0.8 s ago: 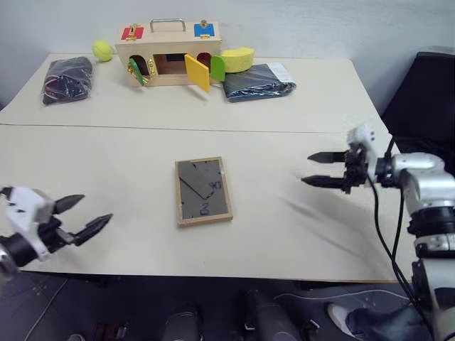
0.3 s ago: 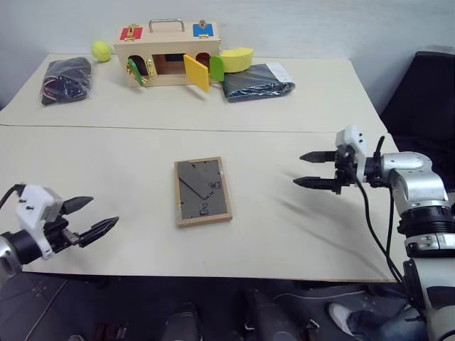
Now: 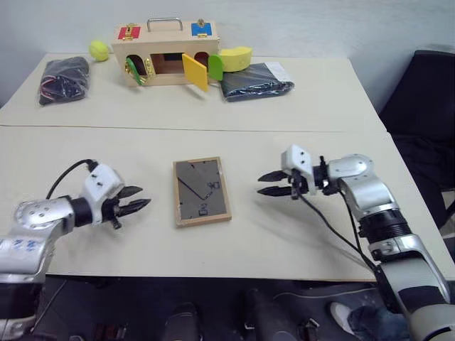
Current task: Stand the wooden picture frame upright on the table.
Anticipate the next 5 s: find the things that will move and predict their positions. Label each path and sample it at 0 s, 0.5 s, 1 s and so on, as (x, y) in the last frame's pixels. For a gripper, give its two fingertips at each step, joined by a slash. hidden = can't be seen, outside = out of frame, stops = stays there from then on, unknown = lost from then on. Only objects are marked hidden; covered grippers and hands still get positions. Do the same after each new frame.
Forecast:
wooden picture frame: (203, 192) (205, 190) (206, 190) (206, 188) (204, 181) (203, 172) (207, 170) (211, 168) (207, 165) (202, 160) (223, 147)
left gripper: (143, 189)/(151, 200) (178, 188)/(178, 190) (177, 197)/(179, 197) (190, 203)/(193, 199) (205, 204)/(209, 198) (204, 200)/(207, 197) (208, 199)/(211, 196) (211, 198)/(215, 196) (208, 196)/(212, 194) (175, 188)/(182, 192) (157, 179)/(173, 215)
right gripper: (257, 180)/(257, 191) (234, 205)/(234, 207) (237, 205)/(237, 207) (236, 205)/(236, 207) (239, 197)/(240, 206) (245, 166)/(244, 192) (245, 155)/(244, 184) (245, 144)/(244, 176) (231, 141)/(232, 162) (215, 141)/(218, 145) (230, 168)/(227, 175)

